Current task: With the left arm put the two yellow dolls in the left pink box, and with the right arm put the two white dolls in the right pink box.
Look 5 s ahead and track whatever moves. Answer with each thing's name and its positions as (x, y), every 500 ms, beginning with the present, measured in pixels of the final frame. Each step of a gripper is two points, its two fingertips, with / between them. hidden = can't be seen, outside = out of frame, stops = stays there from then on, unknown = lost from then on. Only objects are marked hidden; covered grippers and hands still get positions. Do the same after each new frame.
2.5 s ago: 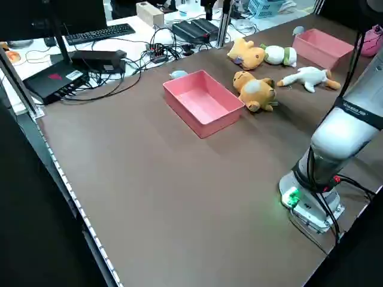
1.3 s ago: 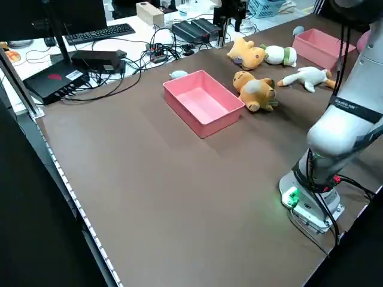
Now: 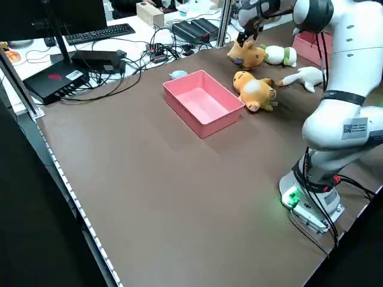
yellow plush doll with purple tag: (247, 54) (246, 53) (245, 53) (244, 52) (242, 50) (240, 46) (238, 43) (223, 58) (209, 74) (203, 93) (202, 103)
white and green plush doll: (279, 56) (279, 56) (279, 56) (280, 57) (291, 51) (307, 41) (323, 32) (326, 40) (328, 49) (329, 50) hidden
left gripper: (241, 46)/(254, 41) (243, 51)/(255, 46) (246, 56)/(257, 51) (249, 56)/(256, 53) (248, 51)/(253, 48) (246, 43)/(251, 41) (244, 36)/(248, 33) (227, 48)/(231, 47) (210, 61)/(214, 60) (206, 67)/(214, 65) (214, 71)/(225, 68)
right gripper: outside outside (284, 56)/(291, 51) (285, 56)/(290, 52) (295, 49)/(298, 46) (309, 38)/(312, 36) (323, 27)/(326, 26) outside outside outside outside

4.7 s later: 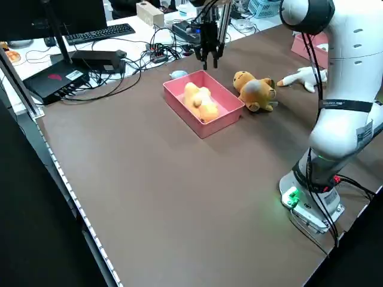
yellow plush doll with white belly: (255, 91) (255, 91) (255, 91) (254, 88) (254, 85) (253, 82) (228, 86) (217, 89) stops
white plush goose: (309, 78) (309, 78) (309, 78) (311, 65) (312, 49) (313, 34) (323, 39) (327, 42) stops
left gripper: (205, 69)/(215, 68) (222, 72)/(233, 68) (238, 74)/(250, 69) (241, 72)/(250, 67) (241, 69)/(247, 65) (241, 65)/(244, 63) (215, 69)/(219, 67) (204, 72)/(209, 70) (203, 74)/(210, 71) (201, 75)/(211, 73) (202, 57)/(214, 56)
right gripper: outside outside (309, 67)/(320, 63) (311, 55)/(320, 52) (314, 41)/(320, 39) (316, 28)/(320, 26) (324, 32)/(327, 31) outside outside outside outside

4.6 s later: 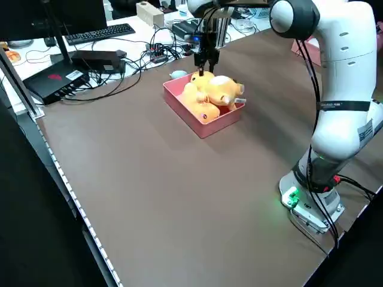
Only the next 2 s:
left gripper: (201, 75)/(211, 74) (202, 53)/(214, 51) (204, 32)/(218, 30) (212, 24)/(227, 22) (218, 17)/(235, 14)

